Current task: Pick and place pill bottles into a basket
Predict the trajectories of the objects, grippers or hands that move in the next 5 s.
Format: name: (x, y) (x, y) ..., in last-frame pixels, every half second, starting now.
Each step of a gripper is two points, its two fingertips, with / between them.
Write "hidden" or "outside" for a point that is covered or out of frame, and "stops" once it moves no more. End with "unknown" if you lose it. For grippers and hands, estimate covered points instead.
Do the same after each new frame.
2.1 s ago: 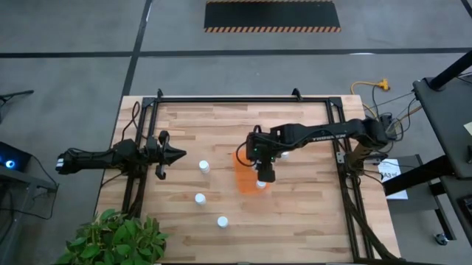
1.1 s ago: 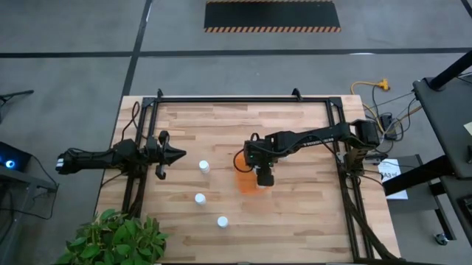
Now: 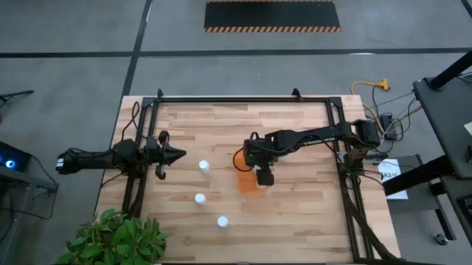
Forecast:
robot's right gripper: (257, 174)/(256, 164) (257, 173)/(257, 163) (260, 163)/(259, 154) (278, 160)/(279, 152) (287, 165)/(288, 149) (287, 163)/(288, 147) (286, 156)/(287, 142) (285, 157)/(285, 144) (282, 160)/(282, 147) (282, 159)/(282, 147) (281, 154)/(281, 148)

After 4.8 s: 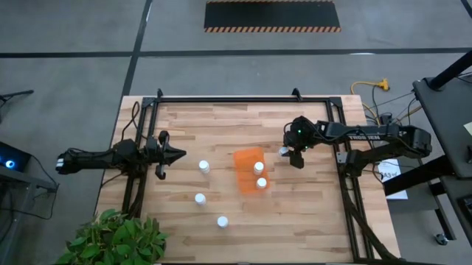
white pill bottle: (283, 152) (281, 146) (275, 140) (267, 141) (260, 147) (258, 151) (255, 155) stops
robot's right gripper: (282, 155)/(282, 149) (280, 150)/(279, 144) (274, 139)/(274, 133) (263, 142)/(263, 136) (259, 149)/(258, 142) (256, 152)/(255, 146) (254, 157)/(253, 151) stops

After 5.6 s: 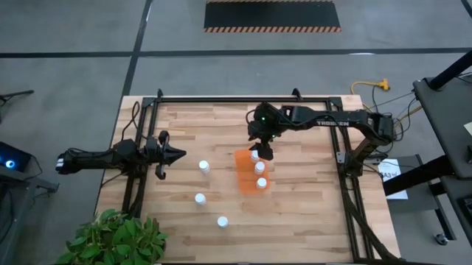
robot's right gripper: (249, 150)/(249, 141) (248, 161)/(246, 153) (246, 166)/(244, 157) (243, 165)/(241, 156) (234, 153)/(234, 144) (257, 154)/(255, 144) (298, 147)/(295, 136) (318, 147)/(315, 136) (338, 150)/(333, 138) (306, 165)/(303, 155) (299, 170)/(297, 161)

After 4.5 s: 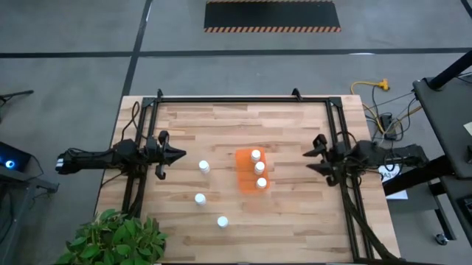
robot's left gripper: (186, 153)/(186, 153) (186, 153)/(186, 153) (185, 153)/(185, 153) (184, 149)/(184, 149) (180, 145)/(180, 145) (166, 130)/(166, 130) (129, 106)/(129, 106) (135, 96)/(135, 96) (152, 99)/(152, 99) (176, 124)/(176, 124) (193, 141)/(193, 141)
robot's right gripper: (306, 165)/(303, 155) (299, 170)/(297, 161) stops

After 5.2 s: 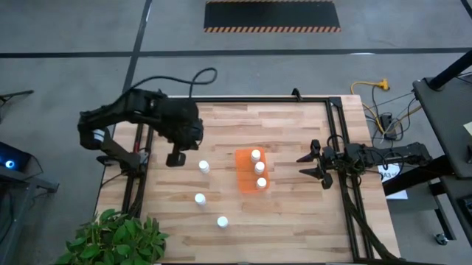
robot's left gripper: (196, 146)/(196, 146) (196, 160)/(196, 160) (203, 165)/(203, 165) (206, 165)/(206, 165) (207, 161)/(207, 161) (207, 161)/(207, 161) (207, 159)/(206, 165) (208, 156)/(206, 168) stops

